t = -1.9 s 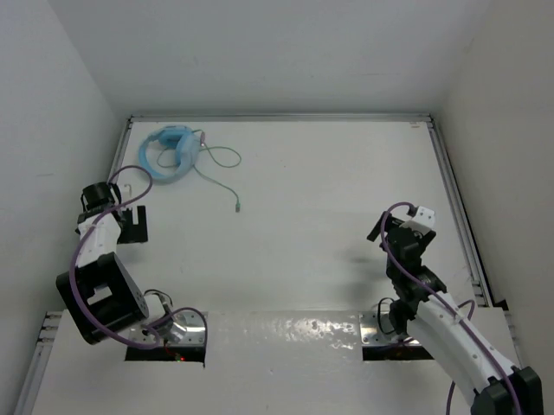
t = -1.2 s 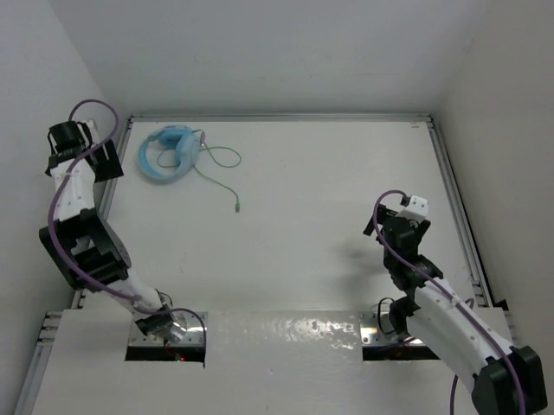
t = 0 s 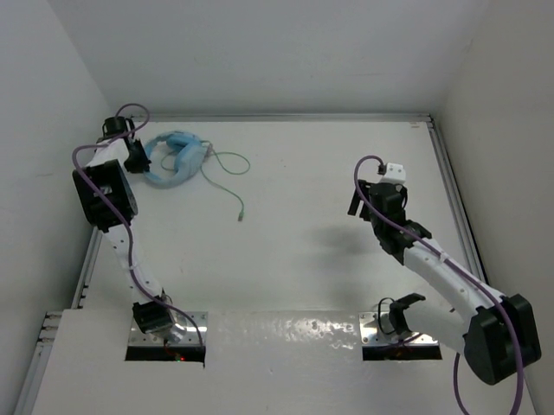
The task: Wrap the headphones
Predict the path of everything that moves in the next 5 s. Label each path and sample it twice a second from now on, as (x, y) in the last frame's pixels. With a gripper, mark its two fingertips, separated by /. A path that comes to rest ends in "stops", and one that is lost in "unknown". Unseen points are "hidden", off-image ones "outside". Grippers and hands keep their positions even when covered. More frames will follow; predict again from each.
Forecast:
light blue headphones: (177, 157) (181, 132) (190, 86) (192, 87) (193, 87) (199, 102) (228, 131) (237, 140) (252, 159) (260, 194) (266, 206)
green headphone cable: (222, 171) (231, 169) (247, 156) (245, 161) (245, 162) (281, 156) (296, 164) (304, 160) (316, 141) (306, 123) (314, 143)
robot's left gripper: (146, 171)/(147, 171) (150, 143)/(151, 142) (152, 87)/(153, 87) (157, 92)/(158, 91) (157, 91)/(158, 91) (163, 106)/(164, 106) (194, 128)/(195, 128) (206, 134)/(206, 134) (229, 143)/(230, 143) (246, 177)/(247, 178) (249, 181)/(250, 181)
robot's right gripper: (355, 199)/(379, 203) (326, 194)/(349, 190) (289, 171)/(313, 163) (256, 174)/(275, 170) (246, 193)/(247, 193) (311, 170)/(311, 170) (322, 142)/(322, 142) (328, 122)/(328, 122) (338, 77)/(338, 77) (314, 42)/(314, 42) (336, 76)/(336, 76)

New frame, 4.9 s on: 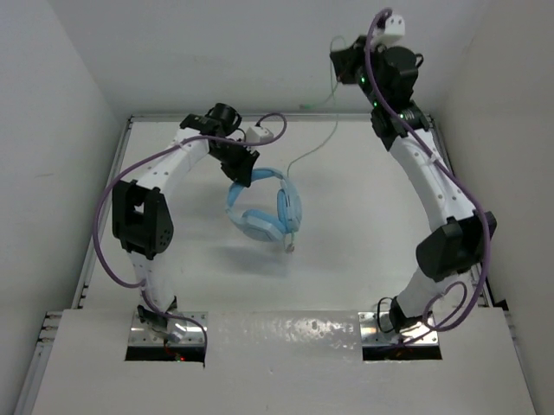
light blue headphones: (266, 207) (269, 192) (279, 158) (280, 141) (279, 127) (267, 104) (261, 88) (256, 96) (258, 137) (290, 175) (320, 194)
green headphone cable: (313, 134) (322, 214) (327, 199) (328, 191) (327, 186) (321, 182) (318, 180) (315, 184) (324, 206) (344, 198) (353, 174)
robot's left gripper: (248, 184)/(249, 184) (252, 167)/(252, 168) (256, 132)/(257, 133) (252, 111)/(252, 112) (250, 104)/(251, 105) (234, 85)/(235, 85) (224, 64)/(225, 65) (219, 67)/(220, 67) (213, 119)/(214, 119) (275, 148)/(276, 149) (300, 161)/(301, 162)
robot's right gripper: (334, 52)/(334, 52) (343, 179)/(364, 177) (324, 226)/(342, 203) (296, 226)/(303, 205) (281, 206)/(288, 193) (302, 206)/(313, 192) (300, 197)/(315, 176) (298, 184)/(298, 184) (321, 182)/(321, 182) (342, 110)/(342, 110) (353, 96)/(353, 96)

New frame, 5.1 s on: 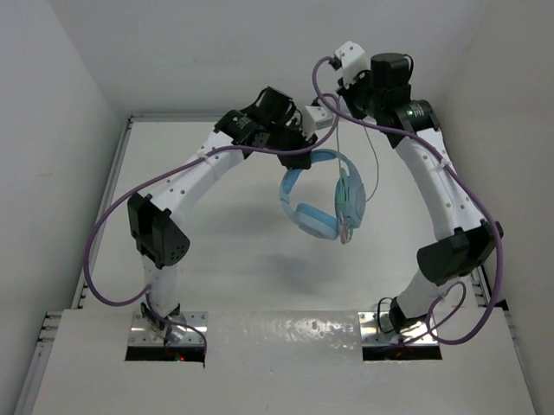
light blue headphones: (327, 197) (329, 187) (326, 181) (327, 168) (324, 140) (316, 100) (295, 65) (260, 56) (248, 69) (245, 87) (250, 142)
green headphone cable: (353, 175) (353, 188) (358, 192) (354, 196) (339, 175) (326, 144) (304, 138) (263, 143) (256, 153) (256, 149) (278, 164)
robot's left gripper: (308, 164)/(309, 165) (314, 153)/(314, 154) (305, 146)/(306, 147) (310, 136)/(310, 137) (300, 106)/(301, 107) (276, 67)/(277, 68) (238, 47)/(239, 48) (202, 58)/(203, 58) (192, 73)/(194, 72) (195, 86)/(197, 86) (219, 120)/(220, 121)
robot's right gripper: (350, 98)/(350, 98) (349, 124)/(349, 124) (381, 132)/(381, 132) (361, 141)/(361, 141) (304, 168)/(315, 164) (293, 191)/(307, 189) (274, 202)/(274, 202) (249, 233)/(249, 233) (238, 221)/(238, 220) (244, 200)/(244, 200) (293, 137)/(293, 137)

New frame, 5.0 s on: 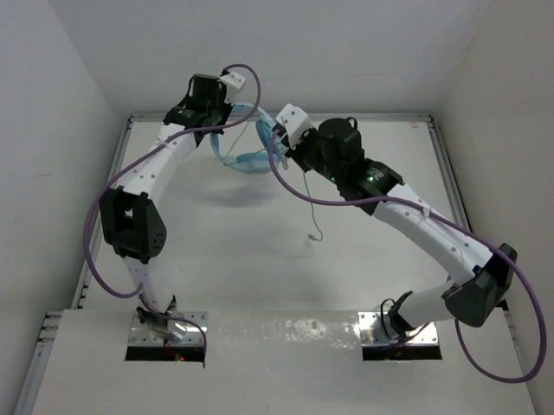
light blue headphones: (249, 141) (278, 172) (279, 168) (279, 163) (287, 142) (283, 109) (284, 102) (285, 100) (285, 100) (283, 93) (274, 85)
green headphone cable: (277, 164) (298, 159) (296, 157) (290, 158) (293, 144) (284, 111) (285, 102) (284, 100) (284, 99) (282, 97) (268, 96)
robot's left gripper: (217, 119)/(218, 120) (254, 138)/(255, 139) (256, 130)/(256, 131) (259, 120)/(261, 122) (266, 103)/(268, 105) (248, 78)/(251, 79) (248, 69)/(250, 70) (249, 67)/(252, 68) (250, 68)/(252, 69) (244, 64)/(247, 64) (222, 69)/(225, 69)
robot's right gripper: (290, 140)/(291, 140) (320, 112)/(320, 112) (319, 114)/(319, 114) (290, 150)/(293, 148) (291, 195)/(295, 193) (297, 205)/(297, 205) (292, 190)/(310, 184) (298, 181)/(319, 170) (285, 182)/(296, 172) (276, 193)/(276, 193) (237, 225)/(237, 225)

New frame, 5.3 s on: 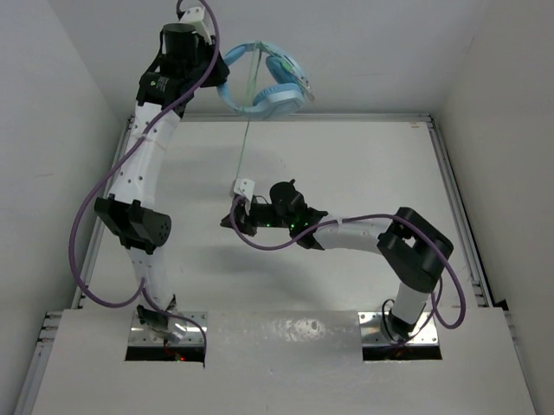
light blue headphones: (267, 82) (260, 111) (252, 139) (263, 162) (263, 170) (262, 180) (261, 189) (259, 191) (239, 185) (199, 178) (168, 169)
green headphone cable: (259, 95) (252, 116) (253, 137) (265, 152) (267, 159) (267, 169) (265, 177) (263, 179) (242, 174) (200, 169) (168, 161)
robot's left gripper: (220, 69)/(223, 69) (217, 93)/(220, 93) (217, 121)/(220, 122) (240, 129)/(242, 130) (247, 130)/(248, 132) (248, 135)/(249, 137) (249, 151)/(250, 152) (244, 154)/(245, 156) (219, 156)/(221, 157) (150, 168)/(153, 167) (129, 166)/(131, 166)
robot's right gripper: (221, 222)/(221, 222) (203, 209)/(203, 209) (262, 143)/(262, 143) (291, 124)/(291, 124) (298, 128)/(298, 128) (294, 145)/(294, 145) (297, 158)/(302, 152) (298, 185)/(310, 171) (304, 197)/(318, 181) stops

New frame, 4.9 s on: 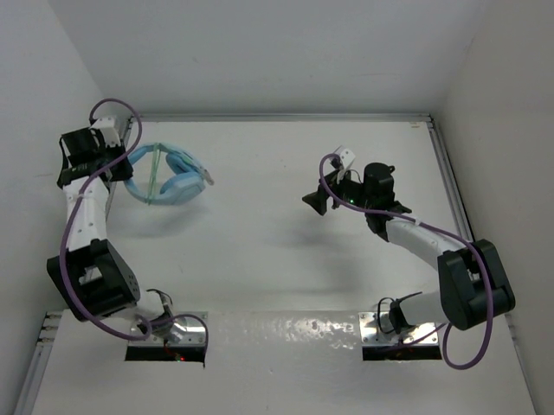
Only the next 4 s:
light blue headphones: (167, 176) (169, 153) (170, 143) stops
green headphone cable: (168, 167) (169, 147) (170, 137) stops
robot's left gripper: (128, 168)/(131, 168) (132, 146)/(134, 145) (140, 143)/(141, 142) (141, 143)/(143, 142) (142, 147)/(144, 145) (135, 147)/(150, 139) (96, 134)/(121, 122) (82, 189)/(113, 179) (85, 212)/(116, 203)
robot's right gripper: (304, 196)/(319, 181) (306, 198)/(321, 182) (302, 200)/(317, 183) (298, 207)/(313, 189) (299, 208)/(314, 191) (300, 206)/(315, 188) (313, 189)/(339, 180) (371, 186)/(400, 196) (375, 188)/(402, 203)

